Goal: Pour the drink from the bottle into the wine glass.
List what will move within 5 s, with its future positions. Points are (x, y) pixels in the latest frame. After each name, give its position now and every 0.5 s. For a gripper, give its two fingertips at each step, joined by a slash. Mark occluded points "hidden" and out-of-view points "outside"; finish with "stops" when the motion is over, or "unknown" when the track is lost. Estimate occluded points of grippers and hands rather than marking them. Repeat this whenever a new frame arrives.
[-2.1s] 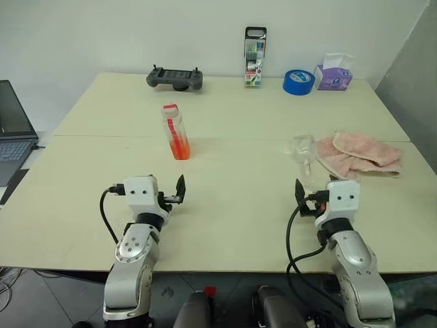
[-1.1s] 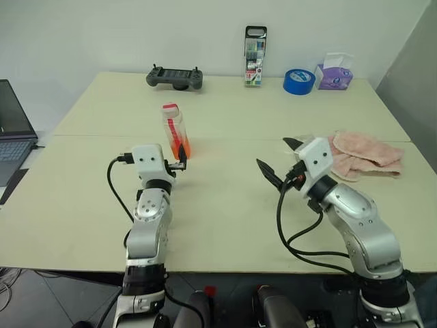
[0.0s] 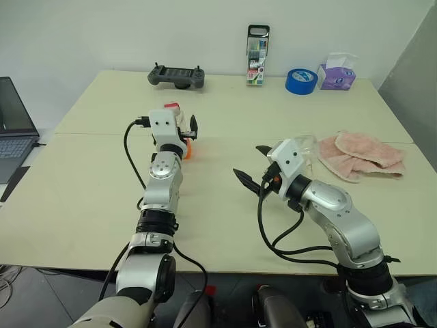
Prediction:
clear bottle of orange drink: (177, 134) (180, 132) (210, 141) (247, 166) (253, 171) (258, 172) (263, 173) (265, 173) (261, 171) stops
white bottle cap with red stripe: (171, 109) (175, 107) (207, 115) (248, 143) (256, 148) (260, 150) (264, 152) (266, 152) (264, 150) stops
left gripper: (164, 115)/(193, 114) (169, 111)/(191, 108) (200, 118)/(221, 121) (244, 142)/(262, 155) (250, 148)/(266, 164) (254, 150)/(270, 167) (258, 151)/(275, 169) (260, 151)/(277, 169) (257, 149)/(274, 166) stops
right gripper: (233, 169)/(255, 146) (232, 172)/(254, 150) (244, 157)/(269, 135) (250, 140)/(274, 121) (246, 148)/(262, 135) (245, 152)/(260, 138) (244, 157)/(262, 139) (246, 154)/(270, 137) (245, 156)/(270, 140) (247, 150)/(267, 141) (247, 153)/(260, 143)

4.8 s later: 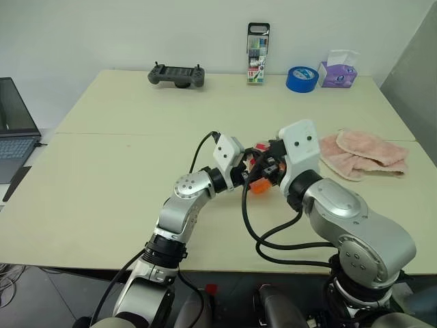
right gripper: (247, 150)/(266, 140) (246, 158)/(251, 148) (248, 154)/(263, 140) (250, 150)/(275, 133) (249, 149)/(275, 134) (244, 146)/(264, 137) (251, 153)/(262, 137) (248, 155)/(262, 135) (243, 152)/(267, 128) (244, 148)/(268, 136) (249, 146)/(268, 138)

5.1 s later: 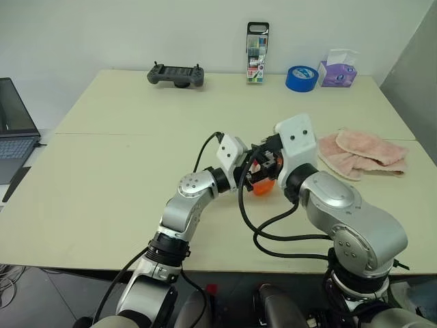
white bottle cap with red stripe: (264, 150) (261, 143) (260, 142) (263, 145) (266, 149) (267, 147) (267, 148) (267, 148) (274, 150) stops
left gripper: (261, 150)/(279, 166) (256, 143)/(274, 158) (256, 142)/(276, 156) (259, 143)/(278, 158) (262, 145)/(281, 161) (263, 145)/(281, 161) (262, 144)/(281, 161) (262, 144)/(281, 161) (268, 149)/(286, 165) stops
right gripper: (251, 146)/(268, 138) (247, 147)/(255, 132) (249, 150)/(250, 132) (254, 146)/(259, 125) (260, 142)/(274, 118) (254, 141)/(277, 123) (246, 139)/(272, 125) (248, 140)/(271, 129) (257, 148)/(283, 135) (261, 154)/(287, 141) (266, 161)/(290, 149)

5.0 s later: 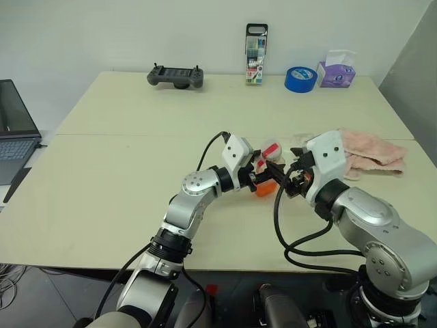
clear bottle of orange drink: (268, 169) (261, 167) (260, 166) (259, 165) (260, 165) (254, 157) (244, 151) (205, 139) (159, 130) (152, 131) (152, 131)
white bottle cap with red stripe: (271, 150) (263, 147) (262, 146) (262, 145) (277, 103) (360, 174) (331, 191) (325, 195) hidden hidden hidden
left gripper: (266, 150)/(285, 165) (257, 146)/(277, 159) (257, 145)/(276, 159) (257, 144)/(276, 159) (258, 143)/(277, 157) (251, 135)/(270, 148) (239, 129)/(258, 140) (195, 118)/(216, 124) (144, 111)/(167, 111) (136, 113)/(160, 113) (132, 128)/(165, 126)
right gripper: (266, 161)/(290, 149) (259, 158)/(283, 146) (254, 148)/(274, 139) (251, 141)/(267, 134) (259, 96)/(278, 90) (355, 169)/(369, 167) (328, 180)/(344, 179) (277, 168)/(303, 158) (204, 160)/(227, 140) (203, 159)/(226, 140) (214, 163)/(237, 146)

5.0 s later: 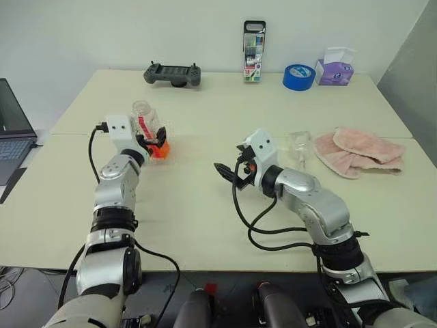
clear wine glass: (304, 159) (304, 159) (304, 159) (304, 159) (298, 156) (268, 143) (238, 129) (236, 131) (245, 141) stops
left gripper: (132, 128)/(165, 126) (180, 157)/(207, 165) (243, 173)/(263, 197) (248, 176)/(268, 199) (236, 174)/(259, 194) (207, 167)/(232, 183) (177, 161)/(205, 172) (181, 164)/(208, 175) (184, 162)/(210, 173) (182, 159)/(208, 169) (162, 149)/(191, 155)
right gripper: (214, 163)/(237, 146) (279, 136)/(306, 121) (297, 147)/(324, 139) (295, 158)/(317, 161) (291, 164)/(308, 162) (263, 155)/(276, 153) (234, 146)/(243, 143) (233, 147)/(240, 145) (239, 153)/(247, 151) (237, 164)/(254, 158) (243, 165)/(265, 150)

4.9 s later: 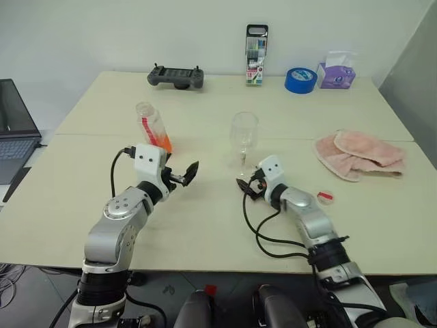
clear bottle of orange drink: (152, 131) (152, 131) (153, 130) (154, 129) (186, 104) (214, 88) (220, 88) (220, 85) (220, 83) (221, 80) (221, 77)
left gripper: (171, 152)/(199, 161) (125, 135)/(158, 135) (128, 128)/(160, 127) (137, 117)/(163, 116) (178, 88)/(201, 91) (219, 70)/(234, 87) (233, 72)/(240, 96) (237, 73)/(238, 97) (240, 74)/(235, 99) (243, 72)/(235, 97) (244, 68)/(235, 94)
right gripper: (236, 178)/(257, 166) (271, 113)/(296, 85) (251, 109)/(269, 81) (251, 110)/(270, 82) (271, 143)/(294, 115) (287, 161)/(316, 140) (284, 162)/(315, 145) (278, 163)/(309, 146) (273, 165)/(303, 147) (270, 163)/(300, 146) (271, 161)/(301, 143)

